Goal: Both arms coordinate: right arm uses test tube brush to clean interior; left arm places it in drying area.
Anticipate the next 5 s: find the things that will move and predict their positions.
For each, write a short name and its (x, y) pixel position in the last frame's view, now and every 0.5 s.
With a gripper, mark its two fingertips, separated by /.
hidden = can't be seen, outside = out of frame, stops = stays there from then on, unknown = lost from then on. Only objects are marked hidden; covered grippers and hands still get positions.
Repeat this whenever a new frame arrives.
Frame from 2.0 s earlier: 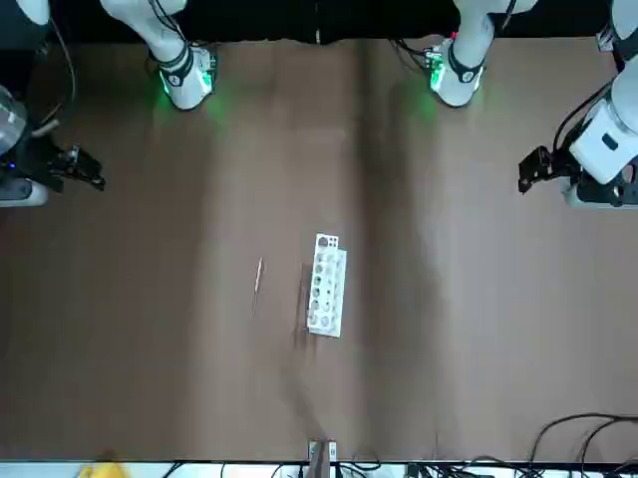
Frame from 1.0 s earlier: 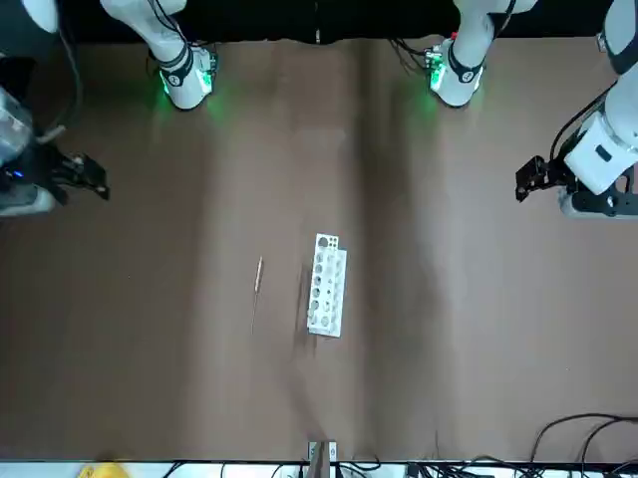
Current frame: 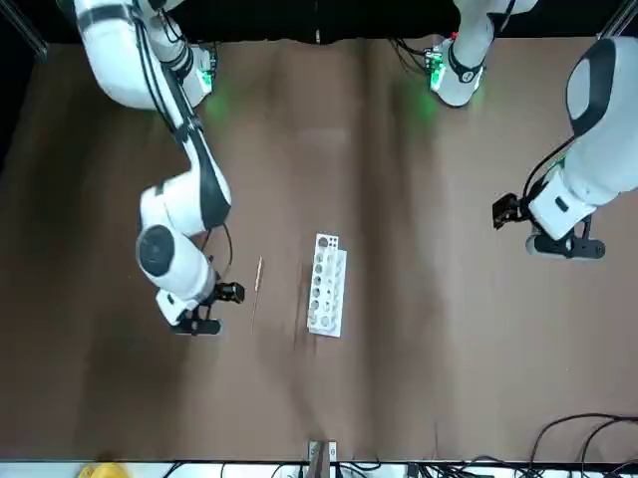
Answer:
thin test tube brush: (256, 291) (256, 291) (256, 291) (256, 291) (256, 291) (255, 290) (246, 281) (249, 279) (254, 279) (257, 282) (257, 274)
left gripper: (242, 298)/(214, 297) (261, 300)/(237, 298) (268, 299)/(245, 297) (268, 299)/(248, 297) (261, 300)/(252, 298) (259, 297)/(252, 297) (251, 285)/(245, 287) (253, 279)/(247, 281) (258, 279)/(254, 281) (262, 283)/(261, 286) (259, 272)/(259, 276)
right gripper: (496, 228)/(535, 232) (490, 240)/(528, 245) (486, 243)/(524, 249) (485, 245)/(522, 251) (485, 246)/(522, 252) (486, 246)/(523, 252) (486, 247)/(523, 253) (485, 255)/(523, 260) (494, 279)/(532, 283) (519, 281)/(559, 282) (521, 279)/(561, 280)

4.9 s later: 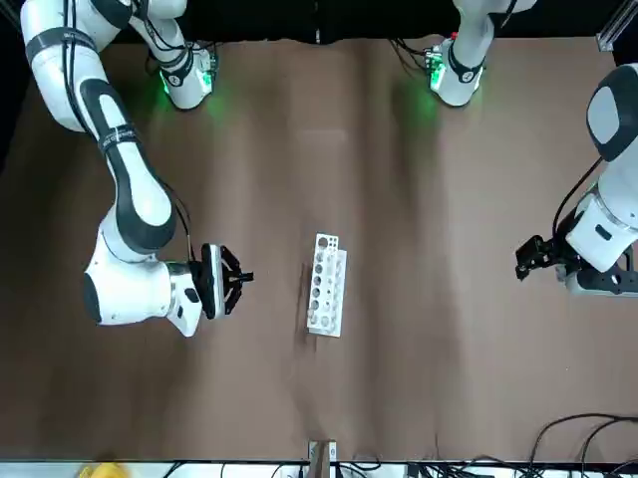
thin test tube brush: (251, 277) (272, 265) (299, 262) (307, 277) (309, 284) (306, 290) (306, 293) (306, 295) stops
left gripper: (253, 275)/(253, 279) (274, 263)/(274, 267) (301, 260)/(301, 265) (310, 276)/(310, 280) (311, 282)/(311, 287) (308, 288)/(308, 292) (307, 290)/(307, 294) (307, 292)/(307, 296) stops
right gripper: (519, 279)/(560, 280) (524, 279)/(565, 280) (524, 279)/(565, 280) (522, 278)/(563, 280) (519, 277)/(560, 279) (511, 276)/(552, 279) (506, 276)/(546, 279) stops

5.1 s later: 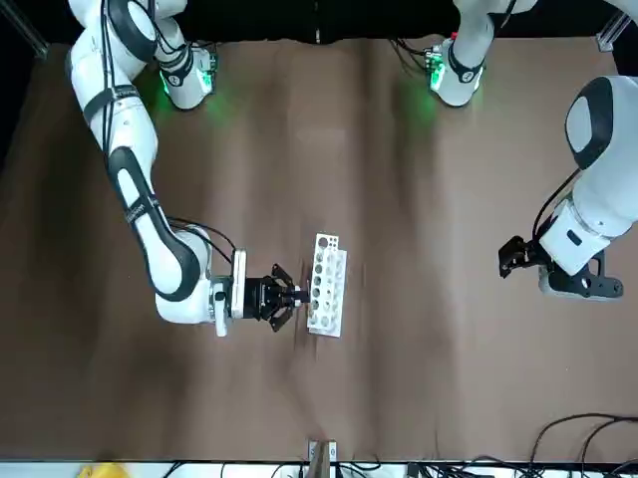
thin test tube brush: (310, 298) (313, 295) (310, 298) (308, 296) (307, 292) (296, 302) (273, 315) (257, 314) (240, 307) (243, 305) (245, 303)
left gripper: (310, 295)/(310, 299) (314, 292)/(314, 296) (311, 295)/(311, 299) (309, 293)/(309, 297) (308, 287)/(308, 291) (296, 297)/(296, 302) (275, 311)/(275, 316) (259, 312)/(259, 316) (245, 311)/(244, 315) stops
right gripper: (501, 276)/(542, 280) (488, 273)/(528, 280) (474, 268)/(511, 278) (464, 264)/(496, 275) (443, 248)/(477, 276) (434, 235)/(454, 278) (423, 240)/(426, 291) (386, 258)/(386, 308) (346, 272)/(346, 320) (329, 280)/(329, 325) (312, 288)/(312, 331)

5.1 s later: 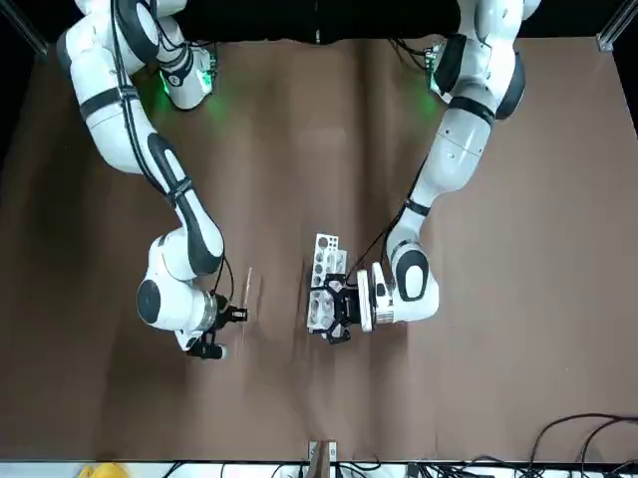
clear glass test tube: (313, 307) (313, 307) (313, 307) (313, 309) (313, 312) (313, 314) (312, 316) (312, 312) (312, 303) (319, 289) (324, 282)
left gripper: (246, 315)/(239, 314) (247, 317)/(225, 314) (243, 313)/(215, 311) (194, 281)/(159, 280) (158, 251)/(118, 252) (143, 224)/(102, 226) (127, 196)/(85, 200) (113, 188)/(72, 191) (101, 192)/(60, 193) (96, 194)/(55, 194) (96, 195)/(55, 195)
right gripper: (310, 289)/(310, 332) (308, 292)/(309, 329) (305, 298)/(306, 324) (308, 305)/(308, 322) (309, 309)/(309, 322) (308, 311)/(308, 324) (306, 313)/(306, 326) (306, 310)/(306, 321) (306, 303)/(307, 313) (314, 295)/(314, 301) (320, 290)/(319, 294)

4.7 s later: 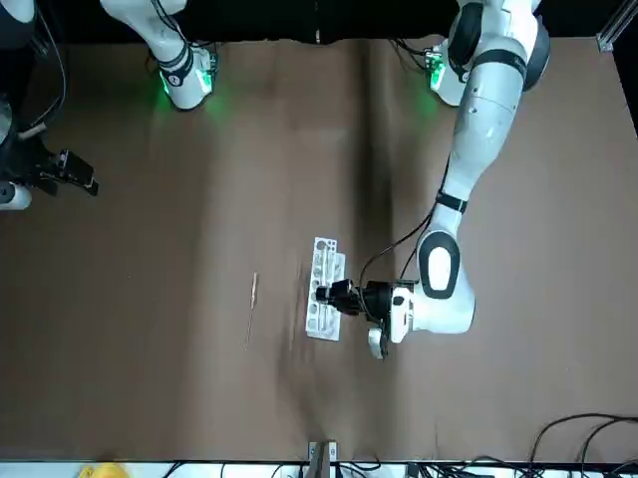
clear glass test tube: (322, 284) (326, 281) (329, 278) (332, 285) (335, 299) (335, 309) (334, 315) (334, 319) stops
right gripper: (317, 293)/(317, 297) (321, 288)/(321, 292) (325, 284)/(324, 288) (328, 290)/(327, 293) (331, 302)/(330, 305) (331, 309)/(331, 312) (331, 315)/(331, 318) (331, 320)/(331, 323) stops

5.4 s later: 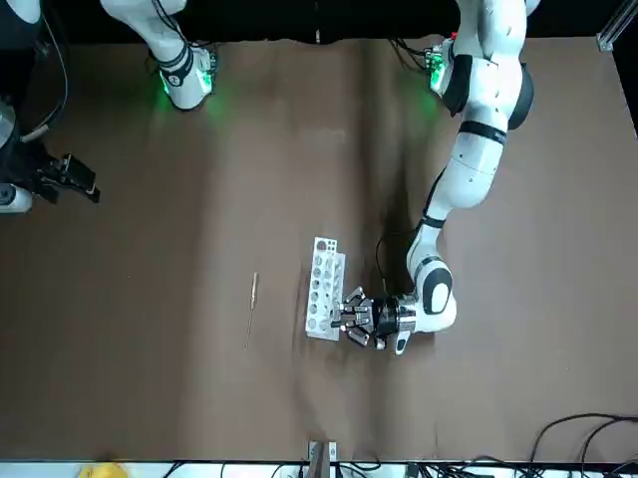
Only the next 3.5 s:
right gripper: (331, 323)/(331, 326) (332, 302)/(335, 334) (341, 302)/(345, 346) (371, 285)/(365, 324) (403, 273)/(397, 293) (449, 242)/(468, 257) (491, 198)/(528, 213) (520, 159)/(561, 163)

